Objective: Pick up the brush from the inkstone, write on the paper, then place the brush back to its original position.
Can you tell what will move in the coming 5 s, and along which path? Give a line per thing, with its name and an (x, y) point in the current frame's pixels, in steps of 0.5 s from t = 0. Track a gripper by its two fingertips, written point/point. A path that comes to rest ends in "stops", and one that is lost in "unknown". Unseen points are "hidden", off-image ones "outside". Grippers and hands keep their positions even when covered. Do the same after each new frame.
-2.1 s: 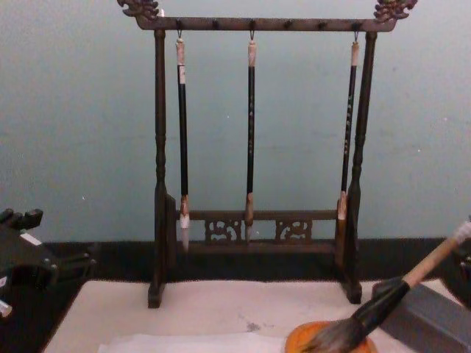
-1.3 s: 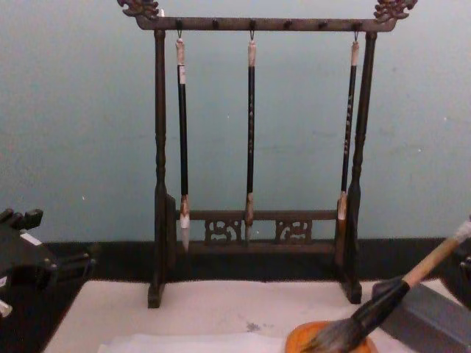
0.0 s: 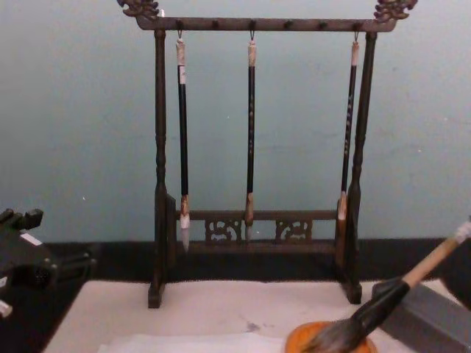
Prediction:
large calligraphy brush with wooden handle: (384, 300) (384, 300) (384, 300) (384, 300) (384, 300) (384, 300) (382, 283) (378, 242) (370, 218) (360, 227) (345, 267)
right gripper: outside outside (462, 239)/(427, 211) (461, 241)/(429, 216) (460, 243)/(432, 222) (454, 239)/(435, 228) (446, 214)/(436, 211) (443, 166)/(433, 163) (412, 114)/(404, 117) (370, 104)/(365, 107) (342, 140)/(338, 140)

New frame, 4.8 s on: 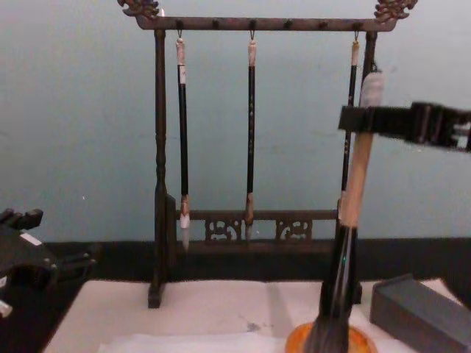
large calligraphy brush with wooden handle: (346, 246) (344, 298) (359, 321) (377, 308) (361, 310) (344, 312) (346, 304) (360, 289) (336, 253) (315, 222) (314, 214)
right gripper: (346, 118)/(342, 120) (336, 171)/(332, 169) (347, 196)/(345, 192) (368, 185)/(367, 182) (353, 185)/(352, 182) (338, 186)/(338, 183) (342, 178)/(342, 175) (358, 164)/(358, 162) (334, 134)/(334, 133) (311, 115)/(313, 116) (314, 106)/(315, 108)

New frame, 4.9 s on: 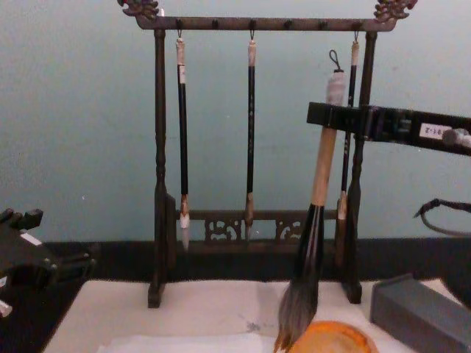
large calligraphy brush with wooden handle: (313, 220) (314, 190) (325, 168) (373, 199) (390, 255) (389, 295) (380, 300) (377, 298) (373, 299) stops
right gripper: (311, 113)/(312, 114) (329, 81)/(327, 84) (362, 60)/(356, 63) (437, 105)/(427, 106) (454, 176)/(445, 176) (451, 226)/(441, 224) (441, 233)/(431, 232) (436, 234)/(427, 234) (433, 237)/(423, 235) (435, 238)/(419, 233) (440, 239)/(416, 227)

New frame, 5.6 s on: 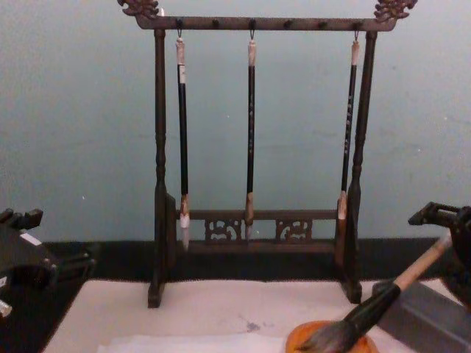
right gripper: (447, 240)/(412, 220) (455, 242)/(420, 219) (466, 228)/(452, 215) (437, 196)/(440, 195) (410, 265)/(408, 251) (413, 265)/(411, 251) stops

